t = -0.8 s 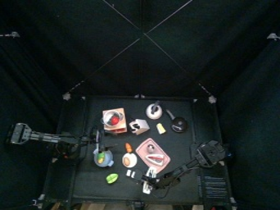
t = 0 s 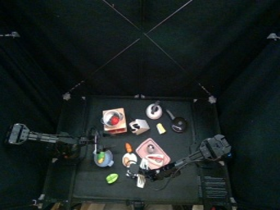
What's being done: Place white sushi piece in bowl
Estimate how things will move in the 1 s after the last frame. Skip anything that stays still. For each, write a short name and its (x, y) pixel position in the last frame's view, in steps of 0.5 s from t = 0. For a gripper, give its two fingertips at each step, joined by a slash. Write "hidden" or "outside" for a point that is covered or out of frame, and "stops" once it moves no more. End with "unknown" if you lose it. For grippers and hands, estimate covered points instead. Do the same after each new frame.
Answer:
white sushi piece: (131, 175) (115, 166) (111, 162)
right gripper: (130, 178)/(132, 173) (115, 169)/(116, 164) (109, 165)/(110, 159)

